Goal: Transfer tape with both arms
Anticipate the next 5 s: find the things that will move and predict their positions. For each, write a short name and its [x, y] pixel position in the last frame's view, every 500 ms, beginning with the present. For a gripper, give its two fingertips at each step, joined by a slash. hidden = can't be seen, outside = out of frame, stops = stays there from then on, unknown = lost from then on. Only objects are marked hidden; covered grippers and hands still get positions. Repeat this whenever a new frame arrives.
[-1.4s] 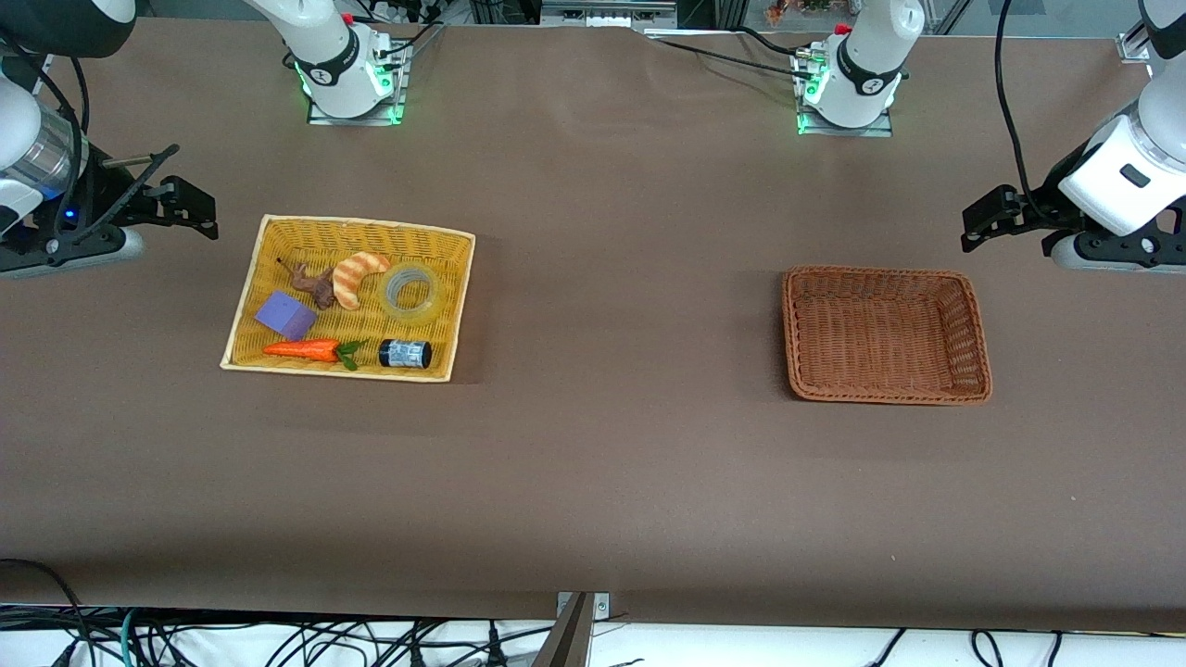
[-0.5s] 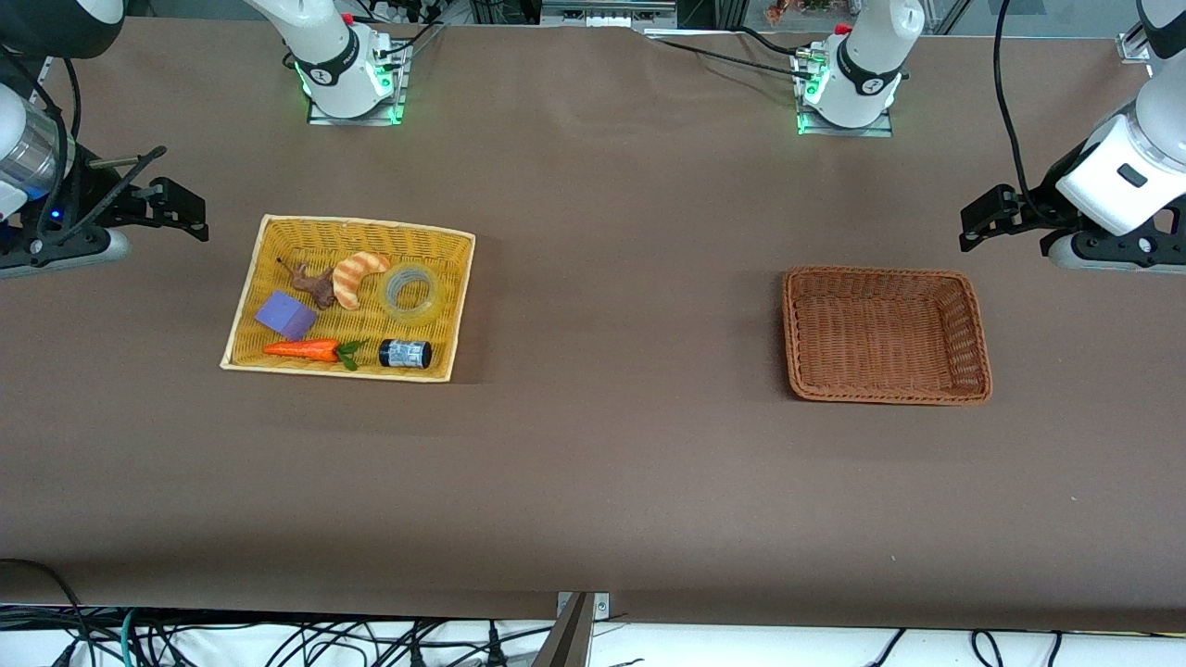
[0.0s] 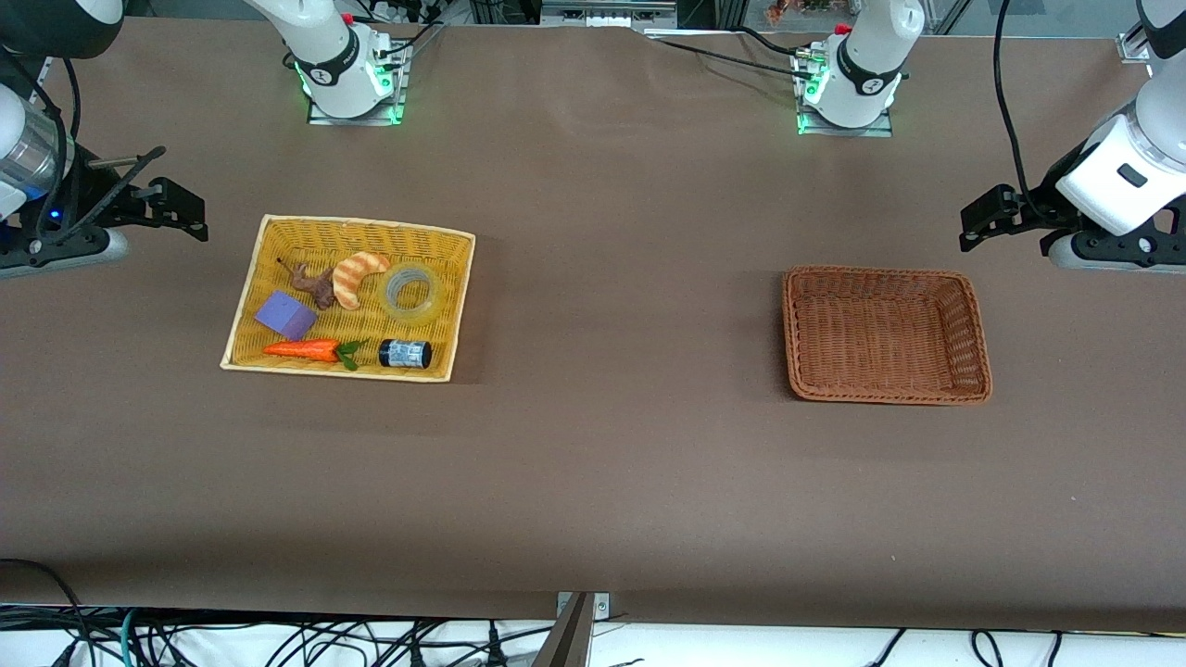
yellow tape roll: [410, 293] [410, 293] [410, 293] [410, 293] [410, 293] [410, 293] [410, 293] [410, 293] [412, 291] [422, 295] [537, 277]
robot's right gripper: [127, 246]/[201, 235] [127, 246]/[201, 235] [130, 247]/[204, 235] [176, 257]/[246, 242] [255, 285]/[319, 270] [317, 308]/[371, 295] [357, 297]/[406, 289] [365, 292]/[407, 285] [383, 293]/[394, 291] [374, 299]/[386, 297] [456, 277]/[469, 275]

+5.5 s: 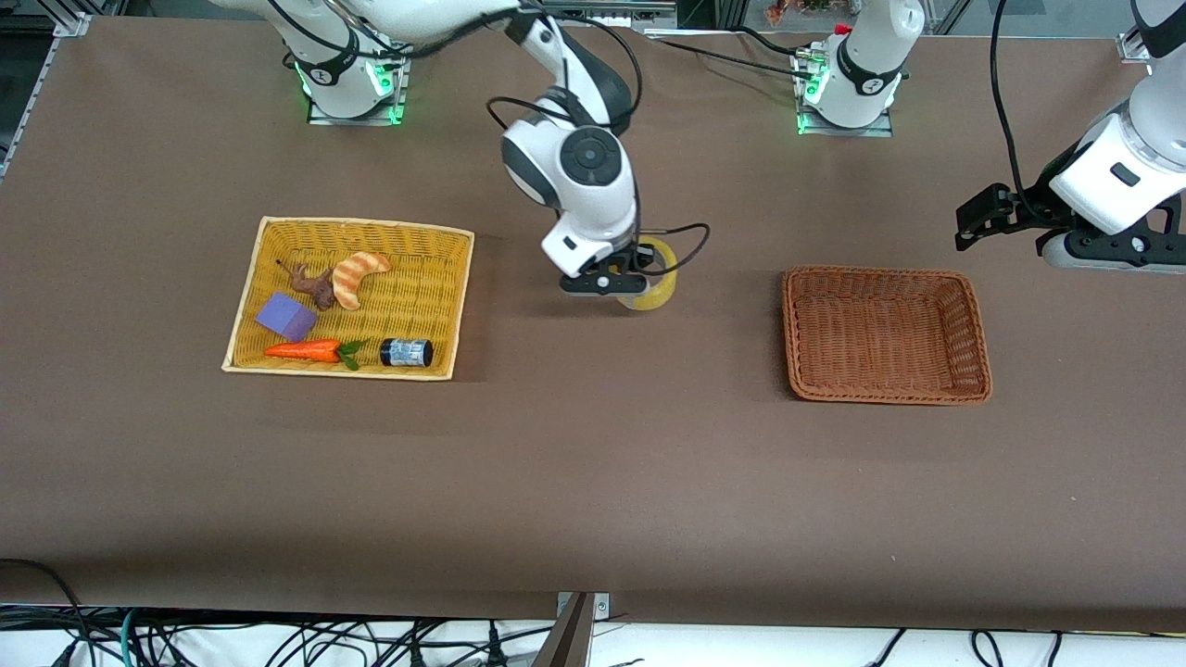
yellow tape roll: [645, 274] [652, 287] [656, 295] [656, 295] [656, 295] [656, 295] [656, 295] [657, 295] [726, 299] hidden hidden
robot's left gripper: [960, 243]/[1034, 247] [959, 242]/[1033, 247] [957, 242]/[1031, 247] [931, 237]/[1005, 245] [798, 232]/[861, 250] [686, 288]/[739, 295] [664, 292]/[710, 300] [671, 297]/[687, 300] [739, 295]/[752, 296] [885, 324]/[899, 327] [850, 322]/[899, 338]
robot's right gripper: [611, 275]/[623, 275] [635, 284]/[646, 285] [610, 294]/[646, 297] [448, 308]/[511, 303] [196, 246]/[267, 235] [143, 232]/[214, 222] [134, 233]/[207, 224] [116, 232]/[191, 224] [109, 232]/[183, 224] stops

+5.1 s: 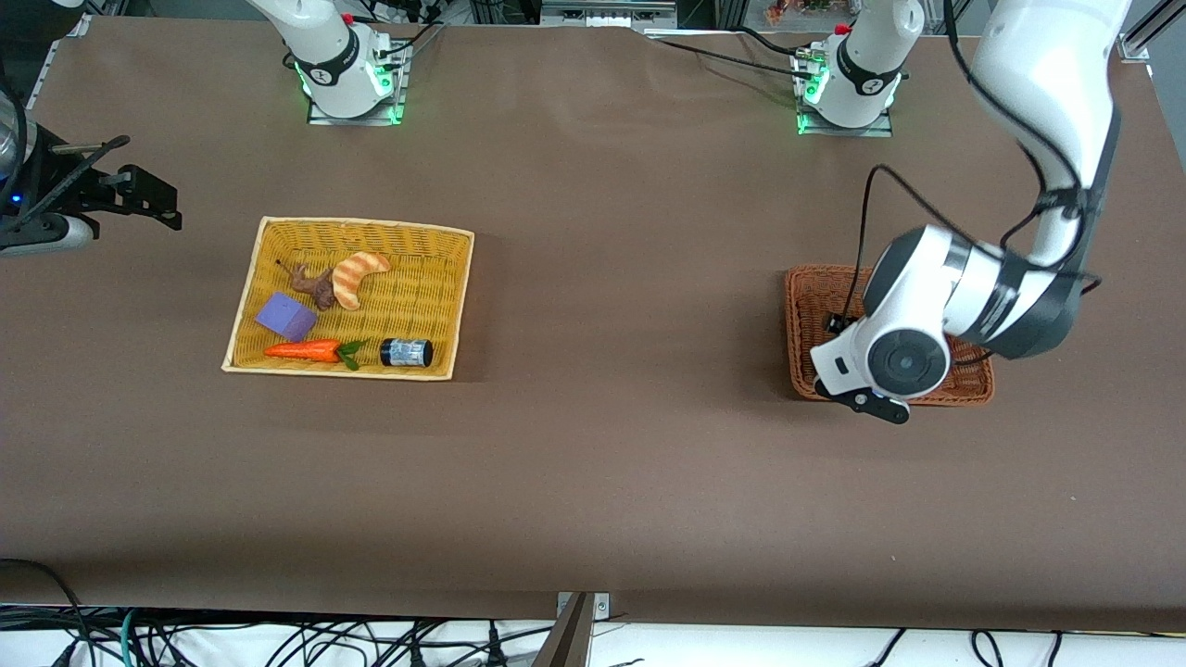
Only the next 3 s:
robot's left gripper: [845, 320]/[899, 338] [855, 267]/[926, 287] [934, 271]/[1006, 280] [942, 239]/[1011, 246] stops

